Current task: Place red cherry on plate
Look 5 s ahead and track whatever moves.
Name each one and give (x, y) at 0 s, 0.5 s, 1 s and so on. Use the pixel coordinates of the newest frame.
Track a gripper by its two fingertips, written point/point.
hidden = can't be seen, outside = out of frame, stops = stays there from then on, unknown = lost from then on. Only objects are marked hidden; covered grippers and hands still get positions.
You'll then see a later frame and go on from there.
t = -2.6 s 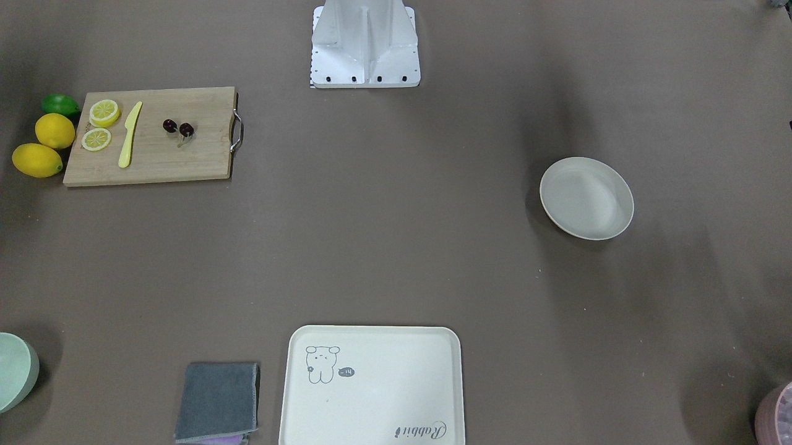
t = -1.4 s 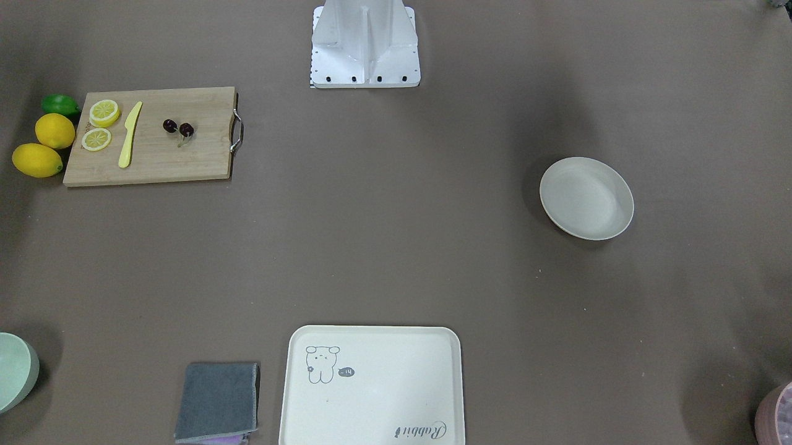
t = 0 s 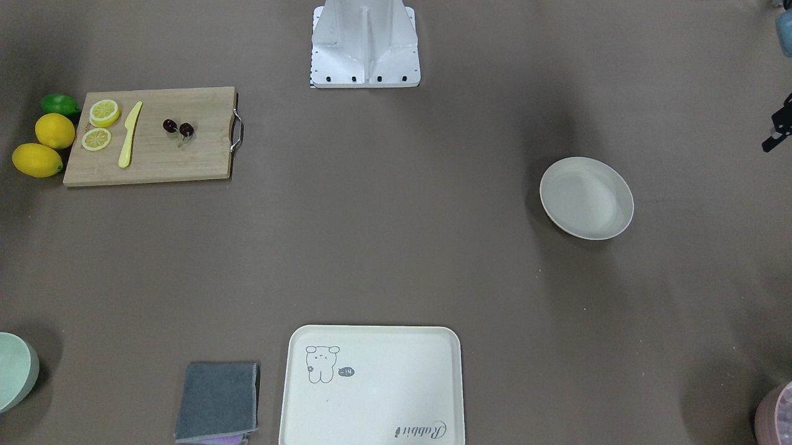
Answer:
round cream plate: (587, 198) (587, 198) (586, 197) (585, 195) (584, 192) (578, 190) (553, 187) (511, 185) (403, 190) (393, 188) (382, 186)
robot's left gripper: outside/(768, 150) (727, 182)/(689, 164) (661, 203)/(628, 188) (637, 206)/(615, 197) (628, 204)/(620, 201) (625, 203)/(624, 202) (613, 198)/(612, 197) (536, 199)/(535, 198) (449, 196)/(448, 195) (418, 187)/(416, 186) (449, 174)/(415, 164)
robot's right gripper: outside outside (13, 176)/outside (20, 176)/outside (20, 176)/outside (20, 176)/outside (20, 176)/outside (20, 176)/outside (20, 176)/outside (21, 175)/outside (64, 168)/(23, 167)

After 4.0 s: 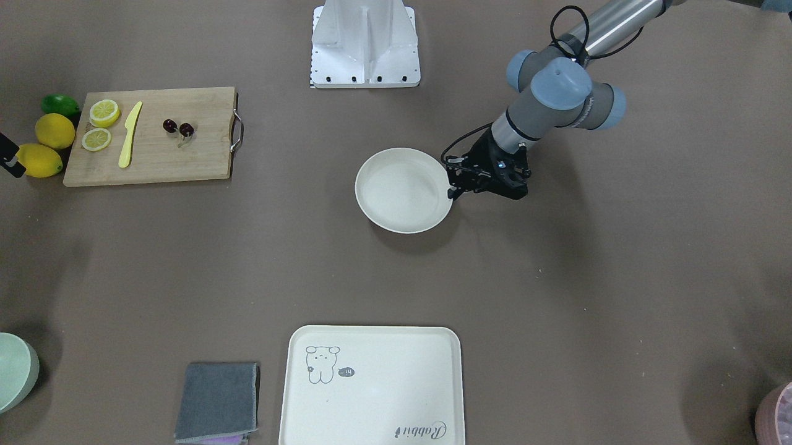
round cream plate: (403, 190) (393, 188) (383, 186) (373, 184) stops
robot's left gripper: (453, 197)/(452, 196) (418, 187)/(416, 186) (445, 175)/(413, 166) (553, 167)/(506, 154) (717, 188)/(663, 170) (782, 192)/(725, 174) stops
robot's right gripper: (20, 176)/outside (21, 175)/outside (60, 168)/(19, 168) (129, 151)/(90, 147) (180, 129)/(142, 124) (191, 127)/(153, 123) (192, 130)/(154, 126) (196, 133)/(158, 129) (194, 136)/(158, 132) (191, 138)/(163, 135) (188, 137)/(168, 135)

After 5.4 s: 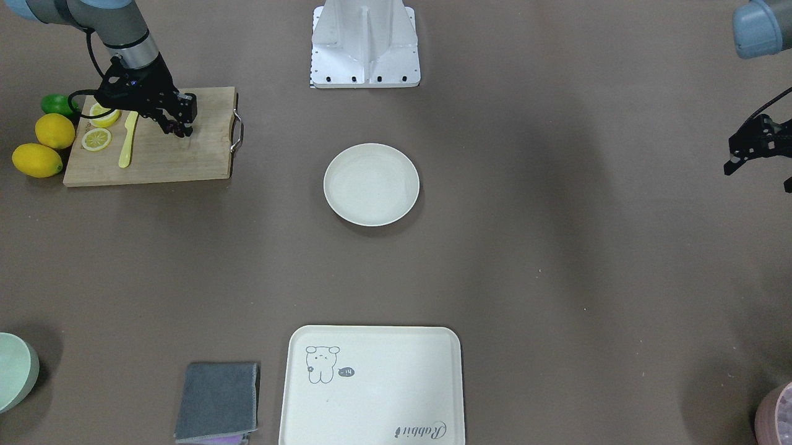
pair of dark red cherries: (174, 127) (183, 130) (238, 146) (294, 163) (348, 179) (347, 185) (347, 191) stops
robot's left gripper: (783, 189)/(727, 172) (783, 189)/(727, 172) (783, 189)/(727, 172) (782, 189)/(727, 173) (782, 188)/(727, 172) outside/(747, 174) outside outside stops
robot's right gripper: (187, 137)/(168, 134) (196, 138)/(178, 136) (261, 143)/(242, 140) (335, 166)/(317, 161) (363, 178)/(331, 166) (356, 165)/(316, 150) (268, 169)/(219, 158) (100, 186)/(37, 181) outside outside outside

